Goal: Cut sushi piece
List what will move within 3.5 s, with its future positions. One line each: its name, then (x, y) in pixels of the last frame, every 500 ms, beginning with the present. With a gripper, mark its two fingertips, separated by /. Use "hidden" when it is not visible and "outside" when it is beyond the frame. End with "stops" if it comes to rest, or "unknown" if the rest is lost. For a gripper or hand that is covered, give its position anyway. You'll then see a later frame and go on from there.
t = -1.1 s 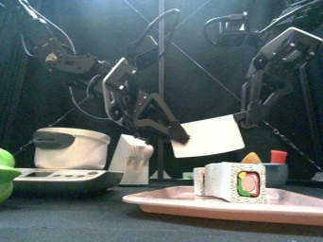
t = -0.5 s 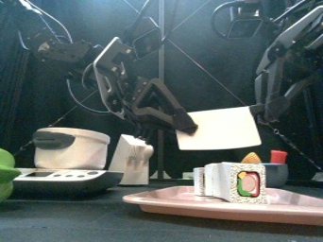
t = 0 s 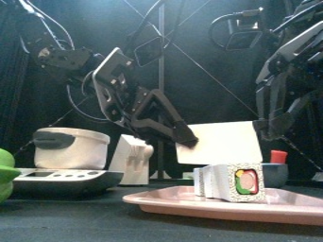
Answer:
white toy cleaver: (223, 142) (223, 139) (222, 140) (221, 143) (221, 142) (220, 150) (223, 156) (225, 163)
toy sushi roll: (235, 182) (236, 183) (236, 182) (236, 182) (237, 183) (240, 183) (247, 184) (254, 184)
left gripper: (195, 143)/(191, 142) (196, 139)/(192, 138) (196, 140)/(191, 139) (196, 142)/(191, 141) (196, 142)/(192, 141) (196, 149)/(191, 147) (197, 154)/(192, 153) (198, 160)/(193, 158)
right gripper: (273, 137)/(263, 136) (272, 134)/(263, 133) (271, 136)/(261, 135) (270, 140)/(260, 139) (269, 138)/(259, 136) (272, 148)/(261, 146) (280, 156)/(267, 154) (288, 165)/(273, 162)

